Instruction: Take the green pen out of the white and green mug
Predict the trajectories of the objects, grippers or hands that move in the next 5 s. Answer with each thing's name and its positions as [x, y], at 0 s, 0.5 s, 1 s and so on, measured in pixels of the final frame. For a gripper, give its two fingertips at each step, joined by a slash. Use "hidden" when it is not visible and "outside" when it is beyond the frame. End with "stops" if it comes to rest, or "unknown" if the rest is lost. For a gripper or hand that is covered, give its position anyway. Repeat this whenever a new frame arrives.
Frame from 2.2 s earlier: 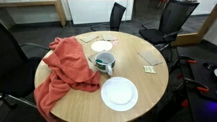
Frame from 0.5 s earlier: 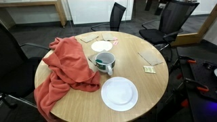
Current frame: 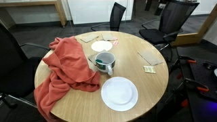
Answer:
gripper: [146, 10]/[156, 15] [136, 15]/[147, 21] [119, 25]/[129, 33] [107, 34]/[116, 42] [103, 40]/[111, 47] [104, 41]/[111, 48] [105, 44]/[110, 50] [106, 49]/[112, 54] [107, 53]/[111, 58] [105, 56]/[109, 60] [102, 57]/[106, 62]

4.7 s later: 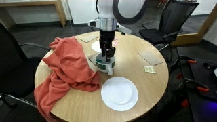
green pen: [104, 64] [104, 64] [104, 63] [102, 62] [101, 55] [106, 45] [116, 40] [128, 44] [139, 49] [139, 54] [139, 60]
gripper: [104, 56]/[108, 61] [102, 58]/[106, 63] [101, 61]/[104, 64] [101, 62]/[102, 63] [99, 56]/[100, 57] [103, 44]/[104, 46] [114, 38]/[115, 40] [126, 41]/[127, 43] [137, 48]/[138, 49] [136, 54]/[136, 55] [136, 60]/[136, 61]

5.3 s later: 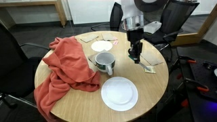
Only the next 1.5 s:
green pen: [139, 63] [139, 68] [139, 72] [138, 76]
gripper: [138, 62]/[137, 63] [141, 64]/[139, 66] [142, 61]/[137, 67] [143, 59]/[137, 66]

